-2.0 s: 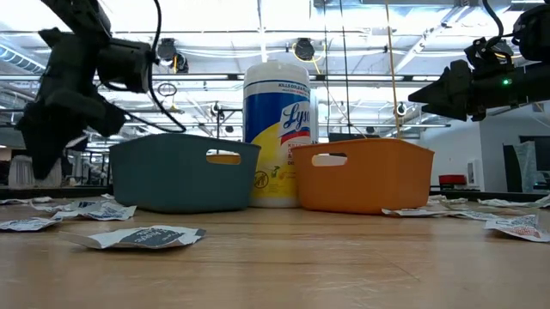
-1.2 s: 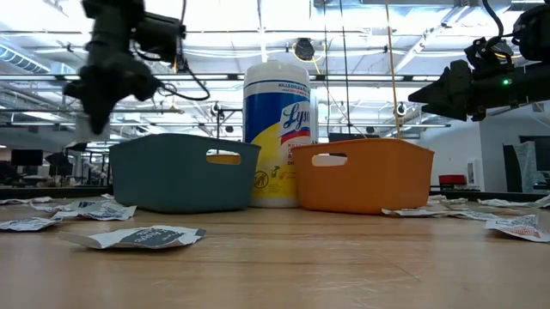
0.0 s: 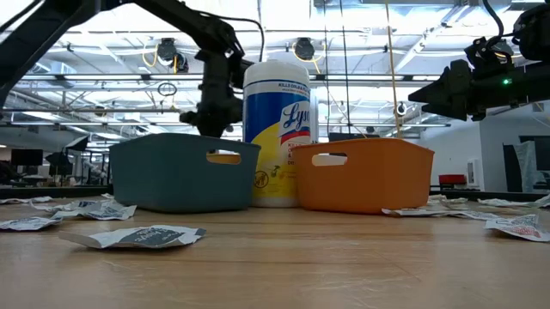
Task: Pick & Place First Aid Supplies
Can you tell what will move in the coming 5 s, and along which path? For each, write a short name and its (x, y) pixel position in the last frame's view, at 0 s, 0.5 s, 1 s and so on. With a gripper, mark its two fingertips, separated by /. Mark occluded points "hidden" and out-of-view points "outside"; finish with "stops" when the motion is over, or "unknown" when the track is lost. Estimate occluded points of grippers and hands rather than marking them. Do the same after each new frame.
white first aid packet: (57, 207) (57, 207) (57, 207) (57, 207) (57, 207) (57, 207) (57, 207) (57, 207) (57, 206) (52, 200) (32, 170)
robot's left gripper: (208, 153)/(208, 153) (221, 169)/(223, 169) (214, 169)/(231, 168) (203, 145)/(220, 140) (185, 128)/(202, 121) (125, 121)/(138, 111) (78, 109)/(81, 93) (57, 162)/(42, 153) (68, 212)/(44, 217) (51, 218)/(46, 219) (23, 170)/(22, 170)

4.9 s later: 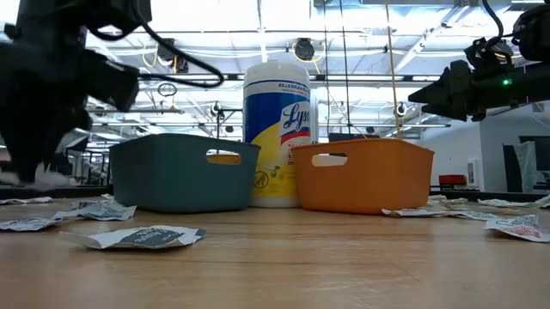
white first aid packet: (34, 179) (25, 138) (63, 136) (168, 132) hidden hidden hidden hidden hidden hidden hidden
robot's left gripper: (25, 184)/(24, 184) (11, 136)/(11, 136) (53, 134)/(53, 134) (159, 129)/(159, 129) (196, 153)/(196, 153) (212, 171)/(215, 171) (206, 171)/(224, 169) (201, 144)/(220, 140) (181, 134)/(196, 128) (93, 129)/(102, 121) outside

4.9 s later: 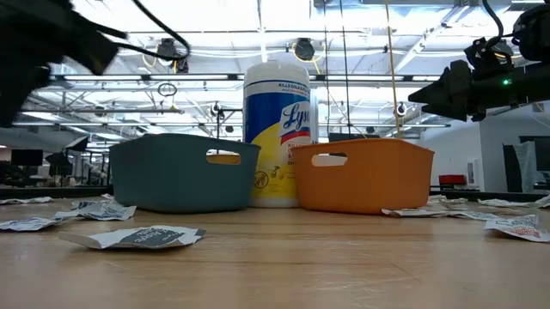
robot's left gripper: outside outside outside outside outside outside outside (127, 111)/(127, 111) (194, 120)/(194, 120) (211, 157)/(211, 157) (219, 168)/(224, 167)

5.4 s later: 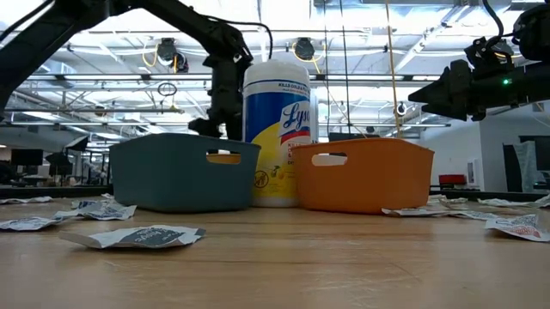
robot's left gripper: (212, 161)/(231, 157) (187, 129)/(210, 126) (151, 115)/(175, 110) (31, 112)/(50, 106) outside outside outside outside outside outside (21, 127)/(22, 127)

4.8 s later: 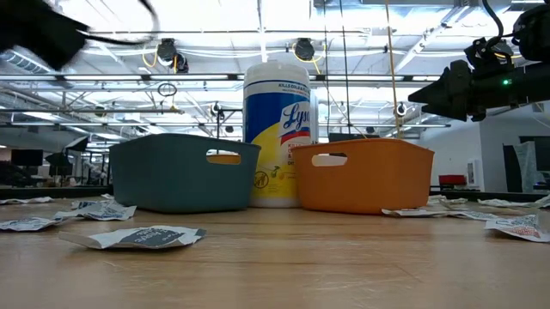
white first aid packet: hidden (93, 136) (126, 139) hidden hidden hidden hidden hidden hidden hidden hidden
robot's left gripper: outside (90, 139)/(91, 139) (127, 139)/(127, 139) (196, 139)/(196, 139) (205, 165)/(205, 165) (201, 170)/(212, 170) (180, 141)/(204, 138) (180, 126)/(203, 121) (118, 95)/(114, 75) outside outside

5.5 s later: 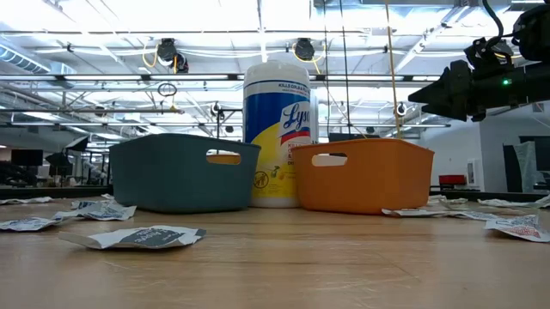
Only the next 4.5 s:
robot's left gripper: outside outside outside outside (0, 77)/(0, 77) (117, 119)/(117, 119) (157, 127)/(157, 127) (206, 133)/(206, 133) (220, 173)/(220, 173) (217, 171)/(228, 168)

